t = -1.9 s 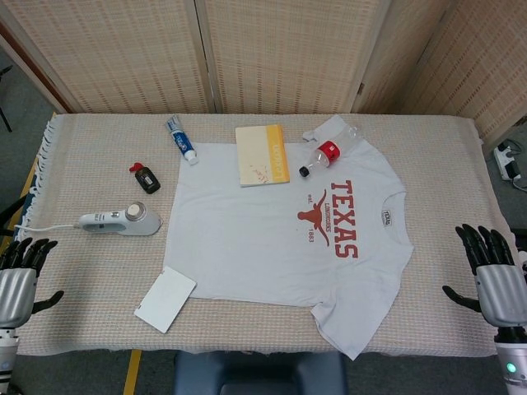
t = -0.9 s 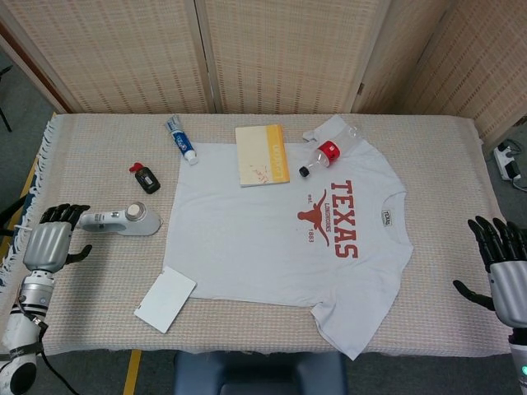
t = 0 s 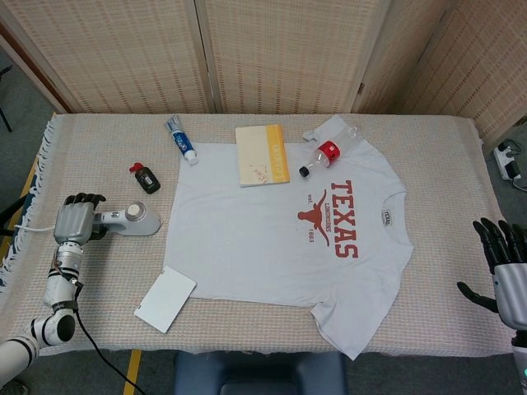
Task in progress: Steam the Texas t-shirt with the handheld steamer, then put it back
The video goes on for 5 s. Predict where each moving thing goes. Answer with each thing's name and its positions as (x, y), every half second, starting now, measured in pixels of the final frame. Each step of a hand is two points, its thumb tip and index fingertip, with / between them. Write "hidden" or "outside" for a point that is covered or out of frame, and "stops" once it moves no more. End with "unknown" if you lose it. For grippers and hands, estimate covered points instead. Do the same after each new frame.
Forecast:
white handheld steamer: (124, 221) (124, 221) (127, 218) (135, 214) (181, 225) (228, 238) (231, 238) (198, 218) (164, 207) (212, 225) (221, 241)
left robot hand: (104, 230)/(105, 199) (113, 227)/(112, 206) (119, 223)/(118, 206) (127, 218)/(127, 201) (172, 227)/(176, 211) (219, 238)/(225, 223) (224, 237)/(229, 222) (192, 218)/(193, 203) (158, 209)/(153, 194) (204, 226)/(206, 211) (214, 242)/(218, 228)
right robot hand: (458, 283)/(473, 222) (450, 284)/(463, 223) (424, 289)/(426, 231) (385, 282)/(367, 247) (367, 285)/(345, 260) (358, 292)/(335, 270) stops

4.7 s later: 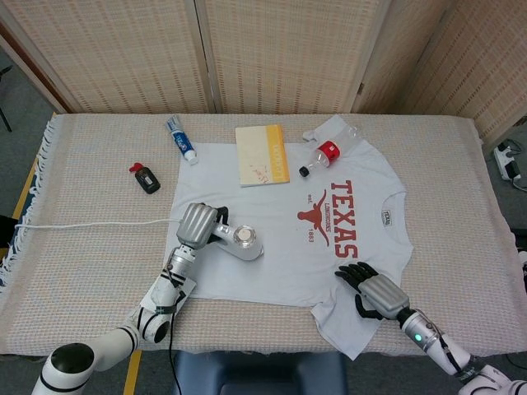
white handheld steamer: (229, 237) (217, 244) (166, 230) (174, 229) (227, 249) (223, 247) (179, 233) (139, 216) (129, 219) stops
left robot hand: (221, 239)/(225, 223) (210, 244)/(214, 231) (159, 232)/(158, 217) (166, 233)/(167, 217) (220, 249)/(224, 235) (216, 246)/(221, 232) (173, 233)/(175, 219) (132, 221)/(130, 204) (124, 223)/(121, 202) (119, 224)/(111, 180) (112, 234)/(98, 185)
right robot hand: (357, 295)/(335, 272) (356, 295)/(333, 273) (354, 294)/(331, 272) (356, 294)/(333, 272) (360, 294)/(337, 272) (361, 295)/(338, 272) (358, 295)/(335, 272) (361, 291)/(338, 266) (369, 284)/(346, 259) (375, 280)/(354, 252) (383, 276)/(361, 248)

